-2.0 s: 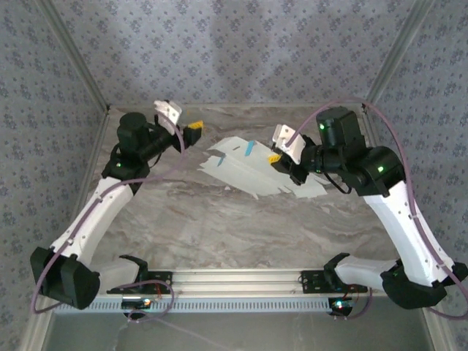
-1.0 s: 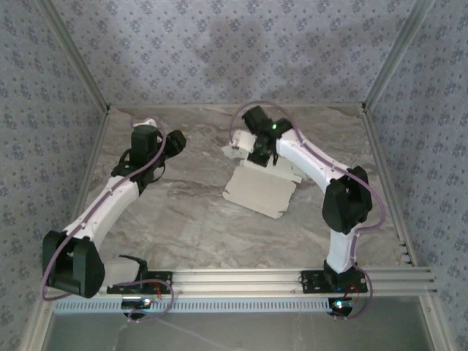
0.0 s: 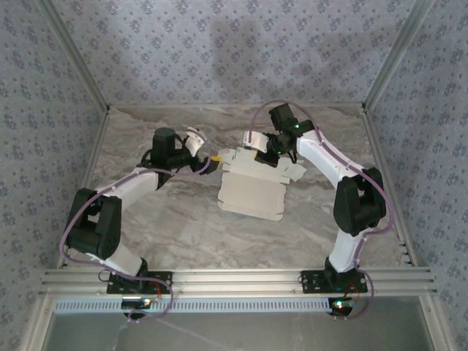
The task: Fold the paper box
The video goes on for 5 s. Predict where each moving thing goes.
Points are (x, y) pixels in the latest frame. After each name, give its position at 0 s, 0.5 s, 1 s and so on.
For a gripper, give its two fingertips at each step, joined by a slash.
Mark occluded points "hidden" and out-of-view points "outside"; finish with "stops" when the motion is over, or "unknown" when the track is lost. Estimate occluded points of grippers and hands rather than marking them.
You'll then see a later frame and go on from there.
white and blue paper box: (257, 182) (256, 185) (254, 188) (253, 187) (256, 197) (258, 184) (256, 181) stops
robot's left gripper: (210, 143)/(221, 158) (224, 158)/(224, 159) (224, 161)/(224, 161) (223, 160)/(223, 161) (220, 161)/(223, 166) (203, 139)/(209, 144) (193, 141)/(198, 141) (207, 151)/(213, 156) (217, 161)/(222, 167) (222, 162)/(227, 167) (224, 161)/(229, 166)

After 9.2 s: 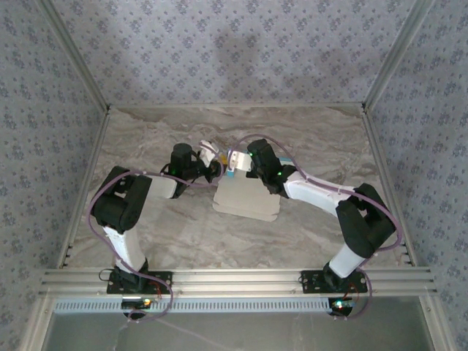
robot's left gripper: (226, 159)/(229, 162) (225, 156)/(230, 163) (225, 156)/(231, 162) (221, 155)/(228, 162) (216, 150)/(221, 157) (220, 150)/(223, 158) (215, 155)/(219, 162) (207, 148)/(211, 154) (214, 157)/(217, 164) (209, 156)/(213, 162) (206, 146)/(209, 151)

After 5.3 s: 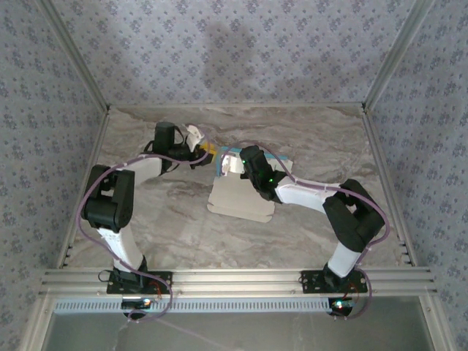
white and blue paper box: (246, 184) (245, 184) (245, 184) (244, 184) (242, 183) (242, 182) (243, 182) (244, 186) (239, 191) (241, 193) (241, 195)
robot's left gripper: (214, 148)/(217, 154) (217, 157)/(219, 162) (220, 160)/(223, 165) (219, 155)/(224, 163) (219, 156)/(222, 159) (218, 155)/(222, 157) (222, 155)/(223, 155) (226, 156)/(226, 156) (229, 159)/(230, 159) (232, 159)/(232, 160) (236, 163)/(236, 164)
robot's right gripper: (244, 153)/(244, 152) (243, 152)/(243, 152) (243, 153)/(243, 152) (242, 153)/(242, 153) (240, 155)/(240, 154) (239, 153)/(239, 153) (240, 157)/(242, 151) (250, 140)/(257, 131) (238, 154)/(245, 150) (234, 154)/(240, 151) (235, 157)/(239, 156)

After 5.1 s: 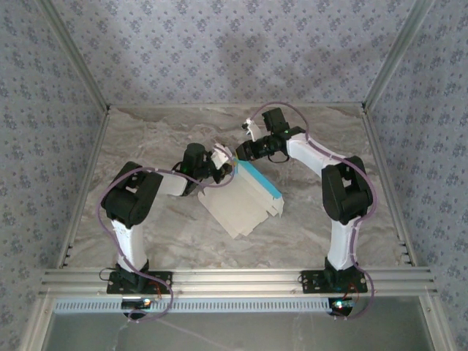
white and blue paper box: (241, 196) (246, 195) (251, 194) (245, 193) (236, 192) (241, 194) (244, 195) stops
robot's left gripper: (236, 162)/(236, 163) (237, 158)/(237, 159) (242, 161)/(242, 161) (243, 161)/(243, 161) (242, 159)/(242, 160) (243, 161)/(243, 161) (244, 161)/(244, 162) (244, 163)/(244, 163) (243, 162)/(243, 163) (240, 158)/(245, 165) (233, 125)/(238, 128)
robot's right gripper: (235, 156)/(239, 155) (236, 152)/(240, 152) (250, 150)/(255, 152) (259, 159)/(259, 160) (247, 170)/(248, 170) (256, 161)/(260, 164) (247, 151)/(253, 154) (244, 154)/(250, 157) (253, 148)/(263, 144) (260, 147)/(270, 142) (262, 155)/(271, 153)

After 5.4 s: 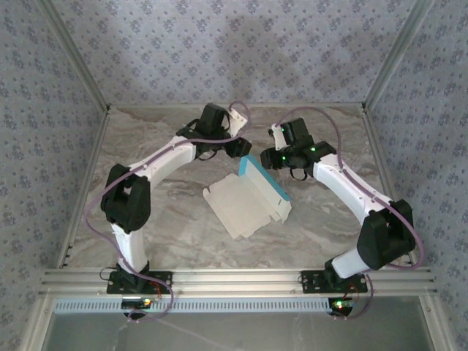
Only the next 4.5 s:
white and blue paper box: (247, 197) (247, 197) (248, 197) (252, 197) (259, 197) stops
robot's left gripper: (244, 142)/(251, 147) (232, 143)/(237, 145) (234, 141)/(238, 141) (236, 145)/(240, 145) (231, 154)/(235, 153) (234, 150)/(237, 150) (239, 155)/(240, 154) (237, 156)/(237, 155) (238, 159)/(238, 159) (239, 159)/(239, 159)
robot's right gripper: (263, 160)/(273, 158) (254, 165)/(265, 159) (248, 169)/(255, 159) (254, 158)/(255, 156) (255, 158)/(255, 158) (253, 160)/(253, 160) stops

